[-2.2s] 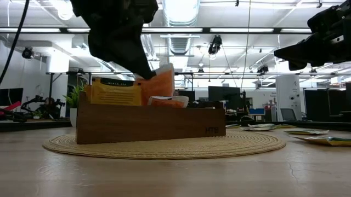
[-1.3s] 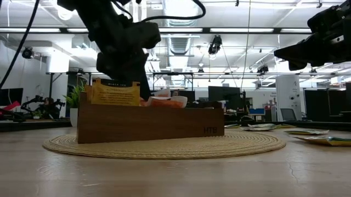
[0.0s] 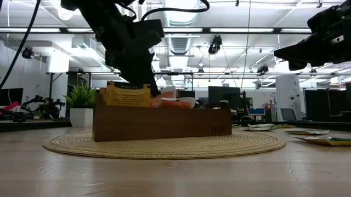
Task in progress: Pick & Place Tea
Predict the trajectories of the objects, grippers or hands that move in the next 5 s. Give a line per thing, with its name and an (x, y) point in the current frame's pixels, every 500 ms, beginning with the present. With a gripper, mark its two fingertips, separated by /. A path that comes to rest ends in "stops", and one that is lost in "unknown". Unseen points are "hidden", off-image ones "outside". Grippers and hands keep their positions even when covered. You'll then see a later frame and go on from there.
robot's left gripper: (157, 91)/(160, 91) (157, 91)/(161, 91) (178, 62)/(181, 60) (164, 68)/(169, 68) (162, 73)/(168, 72) (164, 73)/(169, 73) (155, 76)/(159, 78) (133, 105)/(136, 106) (140, 103)/(141, 104) (135, 103)/(135, 106) (138, 104)/(137, 107)

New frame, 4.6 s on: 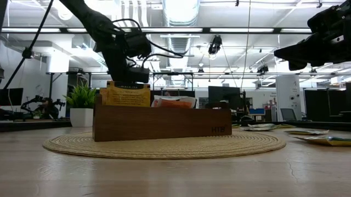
robot's left gripper: (135, 103)/(135, 106) (138, 104)/(137, 107) (138, 105)/(137, 108) (139, 112)/(138, 114) (138, 114)/(138, 117) (135, 121)/(134, 124) (133, 122)/(133, 122) (143, 104)/(143, 104) (146, 93)/(146, 93) (148, 92)/(147, 96) (143, 102)/(143, 109)

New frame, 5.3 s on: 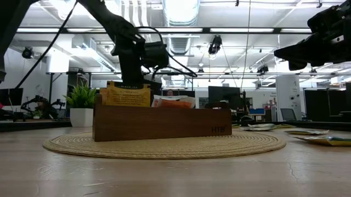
orange and white tea bag: hidden hidden hidden (158, 85) (164, 79) (162, 88) (165, 102) (167, 109) stops
robot's left gripper: (140, 110)/(140, 116) (141, 116)/(141, 118) (146, 103)/(146, 103) (164, 76)/(164, 76) (171, 58)/(171, 58) (172, 75)/(172, 75) (178, 88)/(178, 88) (178, 92)/(178, 92) (168, 97)/(169, 95) (169, 92)/(173, 86) (146, 76)/(140, 71)

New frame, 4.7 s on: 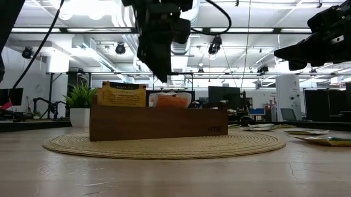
wooden tea box: (159, 121) (159, 121) (159, 121) (159, 121) (159, 121) (160, 121) (162, 121) (163, 121) (164, 121) (168, 121) (171, 121)
robot's left gripper: (167, 80)/(171, 73) (131, 74)/(119, 71) (112, 83)/(92, 83) (102, 103)/(78, 105) (101, 112)/(85, 113) (99, 112)/(92, 112) (102, 110)/(99, 111) (101, 108)/(99, 108) (107, 108)/(102, 109) (121, 100)/(105, 103) (123, 74)/(107, 78)

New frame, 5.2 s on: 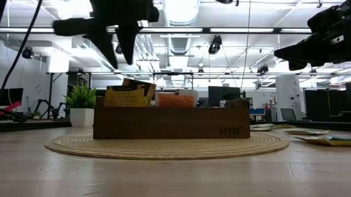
robot's left gripper: (130, 63)/(119, 68) (136, 61)/(138, 68) (134, 97)/(139, 100) (144, 102)/(151, 104) (141, 114)/(147, 116) (138, 116)/(144, 118) (138, 118)/(143, 120) (141, 123)/(142, 123) (142, 108)/(142, 108) (147, 104)/(147, 104) (146, 106)/(146, 106)

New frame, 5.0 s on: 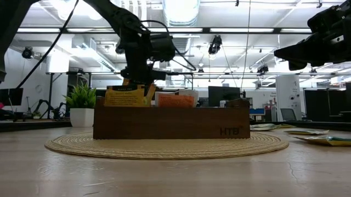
robot's left gripper: (146, 106)/(146, 106) (144, 107)/(144, 107) (143, 107)/(143, 107) (150, 112)/(152, 113) (134, 100)/(145, 110) (130, 107)/(142, 116) (131, 117)/(143, 125) (131, 120)/(141, 127) (136, 124)/(137, 124) (141, 110)/(141, 110) (159, 88)/(159, 88)

